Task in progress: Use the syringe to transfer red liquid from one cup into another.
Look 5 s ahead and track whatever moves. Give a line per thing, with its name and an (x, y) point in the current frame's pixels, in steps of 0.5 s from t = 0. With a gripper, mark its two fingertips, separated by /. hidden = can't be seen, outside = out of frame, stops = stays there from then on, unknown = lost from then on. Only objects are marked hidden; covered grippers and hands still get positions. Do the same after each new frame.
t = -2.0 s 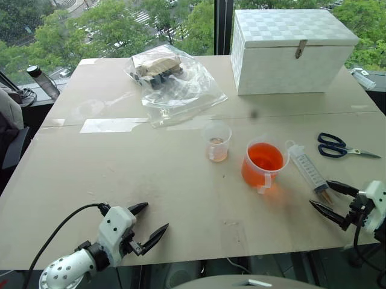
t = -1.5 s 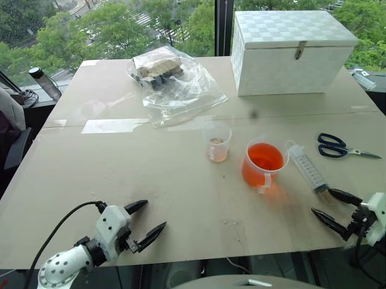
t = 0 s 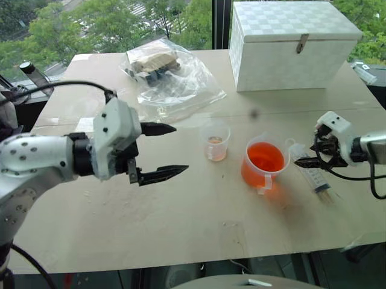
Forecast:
large clear plastic syringe: (308, 168) (312, 164) (310, 163) (309, 150) (312, 122) (278, 96) (269, 112) (269, 120) (273, 118) (276, 117) (279, 113)
left gripper: (177, 129)/(189, 166) (195, 120)/(207, 159) (197, 121)/(209, 158) (196, 116)/(208, 152) (193, 103)/(208, 138) (225, 32)/(244, 63) (259, 32)/(273, 65) (277, 59)/(286, 86) (286, 79)/(291, 95) (287, 79)/(293, 90) (291, 72)/(299, 82)
right gripper: (309, 148)/(294, 162) (302, 147)/(293, 156) (299, 148)/(289, 157) (300, 136)/(288, 146) (308, 104)/(293, 115) (285, 77)/(264, 85) (281, 94)/(257, 100) (279, 104)/(256, 110) (282, 102)/(259, 108) (285, 101)/(262, 107) (288, 101)/(265, 107)

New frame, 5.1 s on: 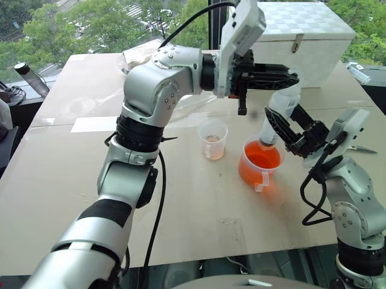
large clear plastic syringe: (280, 113) (279, 111) (275, 113) (287, 96) (273, 78) (224, 63) (207, 71) (206, 74) (204, 79) (203, 82) (207, 72)
left gripper: (292, 70)/(300, 80) (292, 67)/(300, 76) (290, 35)/(300, 63) (265, 4)/(277, 27) (189, 16)/(205, 39) (178, 5)/(193, 26) (193, 5)/(209, 25) (206, 16)/(219, 32) (208, 29)/(217, 39) (209, 40)/(215, 46) (205, 55)/(213, 68)
right gripper: (288, 101)/(265, 107) (286, 102)/(263, 108) (282, 106)/(260, 112) (294, 87)/(271, 93) (280, 67)/(257, 74) (228, 50)/(208, 59) (209, 61)/(191, 71) (208, 62)/(190, 73) (207, 64)/(189, 75) (205, 65)/(186, 75) (211, 53)/(191, 62)

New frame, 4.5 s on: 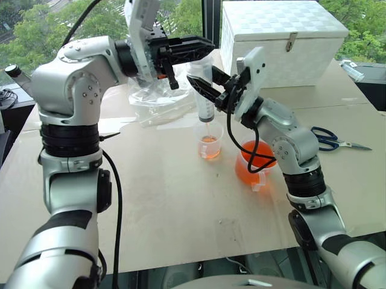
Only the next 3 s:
large clear plastic syringe: (203, 82) (207, 72) (212, 61) (211, 57) (185, 78) (124, 126) (153, 153)
left gripper: (209, 40)/(215, 46) (205, 55)/(213, 68) (201, 70)/(211, 89) (208, 75)/(218, 94) (189, 92)/(196, 102) (129, 136)/(138, 141) (128, 148)/(152, 158)
right gripper: (205, 65)/(186, 75) (211, 53)/(191, 62) (217, 42)/(196, 48) (218, 38)/(194, 45) (246, 61)/(221, 73) (316, 117)/(304, 132) (309, 152)/(297, 171)

